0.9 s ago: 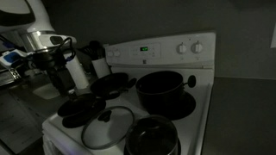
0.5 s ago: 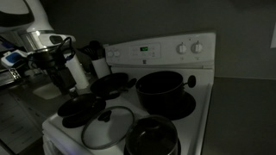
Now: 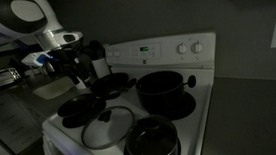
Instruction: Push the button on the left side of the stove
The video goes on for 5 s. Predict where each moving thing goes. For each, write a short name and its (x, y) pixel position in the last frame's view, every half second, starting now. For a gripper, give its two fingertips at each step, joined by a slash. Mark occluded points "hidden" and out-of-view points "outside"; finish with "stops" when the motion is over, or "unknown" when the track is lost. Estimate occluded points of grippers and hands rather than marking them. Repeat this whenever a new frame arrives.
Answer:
gripper: (89, 86)/(78, 83) (103, 72)/(90, 71) (105, 64)/(92, 65) (105, 61)/(93, 62) (105, 59)/(93, 59) (103, 63)/(96, 62) (100, 52)/(99, 52) (105, 48)/(105, 48) (108, 49)/(108, 49) stops

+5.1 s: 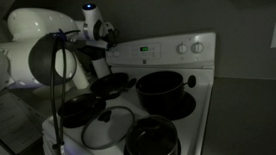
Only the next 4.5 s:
gripper: (108, 50)/(108, 50) (108, 50)/(108, 50) (108, 51)/(108, 51) (107, 53)/(107, 53) (106, 53)/(106, 53) (100, 47)/(100, 47) (101, 41)/(101, 41) (103, 41)/(100, 41) (105, 40)/(97, 40) (106, 39)/(96, 39)

